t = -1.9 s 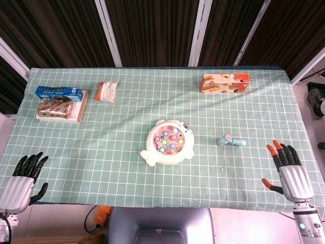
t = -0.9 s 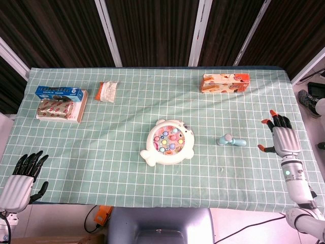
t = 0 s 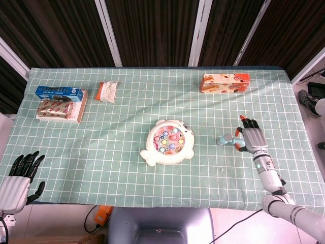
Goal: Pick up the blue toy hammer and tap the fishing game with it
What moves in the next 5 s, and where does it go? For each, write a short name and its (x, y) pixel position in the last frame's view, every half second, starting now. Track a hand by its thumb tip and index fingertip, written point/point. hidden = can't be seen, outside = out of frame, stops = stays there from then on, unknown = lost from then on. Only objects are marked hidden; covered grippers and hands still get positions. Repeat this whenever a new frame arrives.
blue toy hammer: (231, 141) (231, 141) (231, 141) (232, 141) (233, 140) (233, 140) (233, 140) (233, 140) (233, 140) (232, 140) (229, 134)
right robot hand: (236, 144)/(236, 135) (232, 144)/(233, 136) (231, 144)/(232, 137) (232, 144)/(233, 138) (233, 143)/(234, 138) (233, 143)/(235, 138) (233, 143)/(235, 138) (233, 143)/(235, 138) (233, 143)/(235, 138) (233, 143)/(235, 138) (229, 137)/(232, 132)

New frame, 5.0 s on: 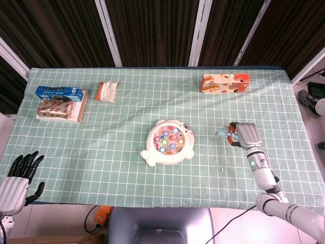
blue toy hammer: (229, 134) (209, 129) (189, 130) (184, 131) (184, 131) (186, 133) (187, 125) (187, 126) (188, 127) (197, 129) (212, 135)
left robot hand: (43, 183)/(43, 157) (41, 183)/(40, 156) (38, 183)/(37, 156) (37, 184)/(36, 156) (37, 183)/(36, 156) (37, 183)/(36, 156) (37, 182)/(36, 156) (36, 182)/(35, 155) (34, 181)/(32, 154) (33, 182)/(31, 154) (36, 182)/(34, 155)
right robot hand: (229, 137)/(232, 132) (209, 133)/(210, 127) (191, 134)/(189, 128) (186, 134)/(182, 129) (185, 135)/(182, 130) (186, 136)/(183, 131) (188, 128)/(185, 123) (188, 129)/(184, 124) (188, 130)/(184, 126) (198, 132)/(195, 127) (214, 138)/(211, 133)

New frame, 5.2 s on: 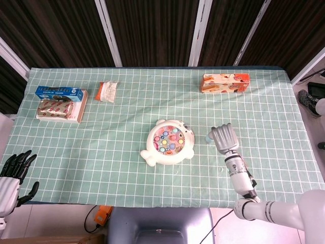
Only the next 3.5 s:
right robot hand: (220, 141)/(218, 136) (219, 143)/(216, 137) (218, 144)/(216, 138) (220, 144)/(217, 138) (222, 144)/(218, 138) (222, 145)/(219, 137) (225, 147)/(220, 134) (229, 150)/(225, 130)

